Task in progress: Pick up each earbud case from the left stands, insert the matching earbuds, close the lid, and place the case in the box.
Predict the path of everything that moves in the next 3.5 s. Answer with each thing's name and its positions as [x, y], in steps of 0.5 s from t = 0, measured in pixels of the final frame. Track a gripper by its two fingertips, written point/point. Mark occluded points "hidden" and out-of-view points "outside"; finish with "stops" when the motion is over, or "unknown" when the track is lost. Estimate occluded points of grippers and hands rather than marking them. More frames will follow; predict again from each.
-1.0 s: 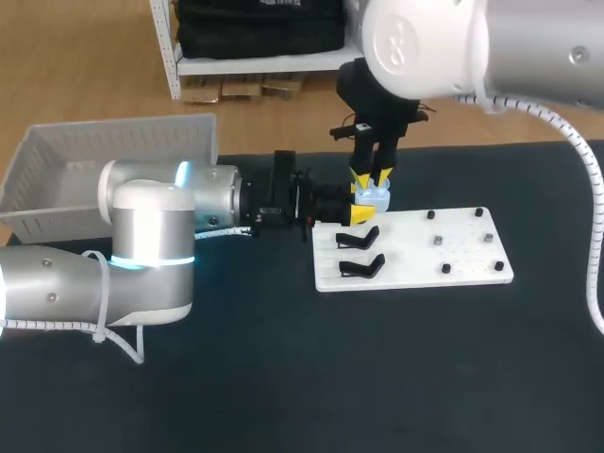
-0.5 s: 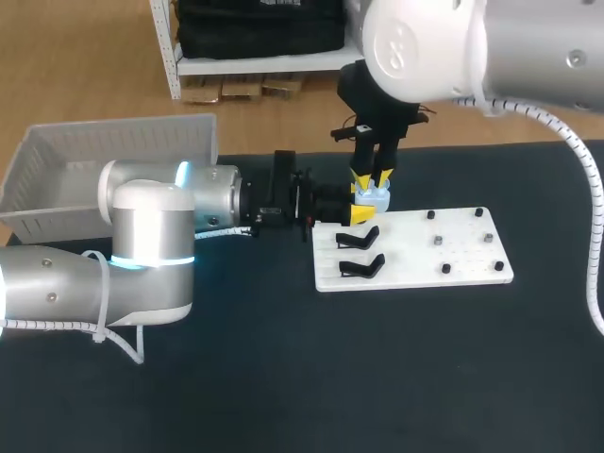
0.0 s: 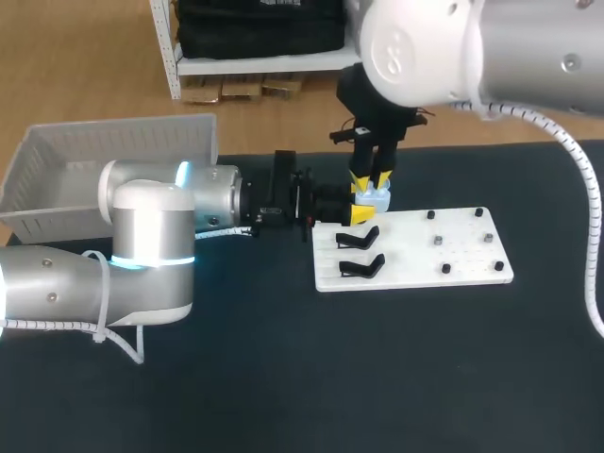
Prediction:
light blue earbud case: [372, 195] [372, 195] [372, 195] [372, 195] [372, 195] [372, 198] [336, 190] [222, 157]
robot's left gripper: [373, 199]/[373, 210] [373, 199]/[373, 210] [373, 199]/[373, 210] [373, 199]/[373, 210] [373, 199]/[373, 210] [373, 199]/[373, 210] [343, 192]/[344, 202] [228, 162]/[233, 168]
robot's right gripper: [366, 191]/[375, 189] [364, 194]/[373, 191] [348, 173]/[393, 167] [375, 160]/[429, 166] [381, 180]/[436, 184] [386, 176]/[440, 182] [413, 148]/[468, 162] [416, 151]/[471, 166]

